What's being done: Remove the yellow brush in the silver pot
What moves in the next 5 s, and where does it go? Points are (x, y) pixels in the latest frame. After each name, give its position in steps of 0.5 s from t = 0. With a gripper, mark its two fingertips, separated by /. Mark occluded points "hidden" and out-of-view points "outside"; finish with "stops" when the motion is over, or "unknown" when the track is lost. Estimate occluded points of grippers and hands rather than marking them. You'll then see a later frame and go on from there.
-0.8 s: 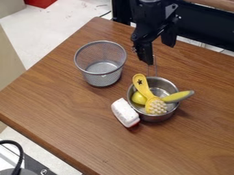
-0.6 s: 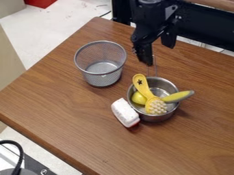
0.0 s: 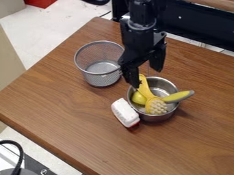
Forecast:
yellow brush: (151, 96) (151, 96) (151, 96) (151, 97) (152, 98) (152, 99) (153, 97) (153, 90) (154, 83) (131, 74) (109, 65)
black robot gripper: (135, 87)/(158, 71) (138, 91)/(160, 75) (136, 96)/(158, 80) (137, 99)/(158, 85) (139, 101)/(158, 90) (142, 103)/(158, 94) (145, 101)/(157, 95) (146, 94)/(156, 89) (148, 86)/(154, 83) (126, 78)/(132, 74) (104, 69)/(111, 65)

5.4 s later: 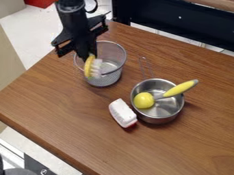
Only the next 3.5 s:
yellow brush: (91, 58) (78, 81) (66, 99) (68, 103) (69, 107) (69, 110) stops
black robot gripper: (86, 62)/(93, 58) (73, 83)/(81, 79) (61, 100)/(69, 96) (63, 105)/(72, 102) (64, 107)/(79, 102) (62, 102)/(85, 92) (60, 91)/(87, 80) (60, 83)/(88, 69)

